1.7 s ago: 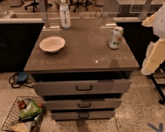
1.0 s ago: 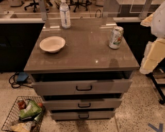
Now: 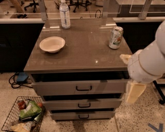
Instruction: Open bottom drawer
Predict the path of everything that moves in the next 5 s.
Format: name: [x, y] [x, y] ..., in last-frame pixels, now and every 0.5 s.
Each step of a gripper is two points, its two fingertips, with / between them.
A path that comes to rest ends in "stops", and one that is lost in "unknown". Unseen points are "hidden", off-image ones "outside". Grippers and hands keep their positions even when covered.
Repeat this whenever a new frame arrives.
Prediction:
robot gripper with yellow padded fingers: [120, 56]/[128, 103] [116, 68]/[124, 115] [111, 80]/[120, 127] [104, 88]/[112, 128] [98, 102]/[106, 131] [96, 109]/[103, 131] [95, 110]/[102, 131] [94, 110]/[102, 131] [94, 111]/[101, 131] [92, 114]/[98, 131] [90, 116]/[95, 131]

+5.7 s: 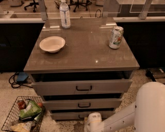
robot gripper with yellow padded fingers: [86, 118]/[90, 131] [85, 118]/[89, 131] [85, 117]/[89, 131] [83, 116]/[87, 131] [81, 116]/[84, 131] [81, 116]/[84, 131] [81, 116]/[84, 131] [81, 116]/[83, 131] [82, 115]/[83, 131] [82, 115]/[84, 131] [83, 116]/[85, 131]

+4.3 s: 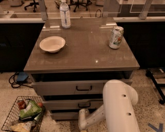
grey drawer with black handle: [83, 115] [83, 115] [83, 115] [83, 115] [83, 115] [83, 117] [83, 119] [83, 119] [83, 120] [83, 121] [83, 122]
robot gripper with yellow padded fingers: [82, 115]/[84, 131] [83, 116]/[84, 131] [84, 116]/[85, 131] [84, 116]/[86, 131] [84, 117]/[86, 129] [85, 120]/[85, 125] [85, 123]/[85, 125] [84, 125]/[85, 127] [84, 127]/[84, 129] [84, 129]/[84, 131] [83, 131]/[84, 131]

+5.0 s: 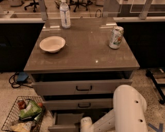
grey drawer with black handle: [83, 122] [83, 123] [83, 125] [83, 126] [83, 128] [83, 128] [83, 128] [83, 126] [83, 123] stops
robot gripper with yellow padded fingers: [83, 131]/[84, 131] outside outside outside outside outside outside outside outside [85, 126]/[88, 131] [87, 124]/[90, 131]

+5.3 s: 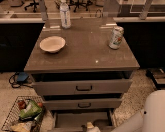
grey drawer with black handle: [83, 123] [83, 123] [83, 123] [83, 123] [83, 123] [83, 123] [83, 123] [83, 123] [83, 125] [83, 127] [83, 128]
robot gripper with yellow padded fingers: [89, 123]/[92, 131] [89, 126]/[92, 131] [90, 130]/[92, 131] [93, 129]/[93, 131] [95, 125]/[96, 126] [97, 122]/[97, 123] [96, 120]/[97, 122] [95, 124]/[95, 125] [94, 128]/[95, 129] [93, 131]/[94, 131] [93, 131]/[94, 131]

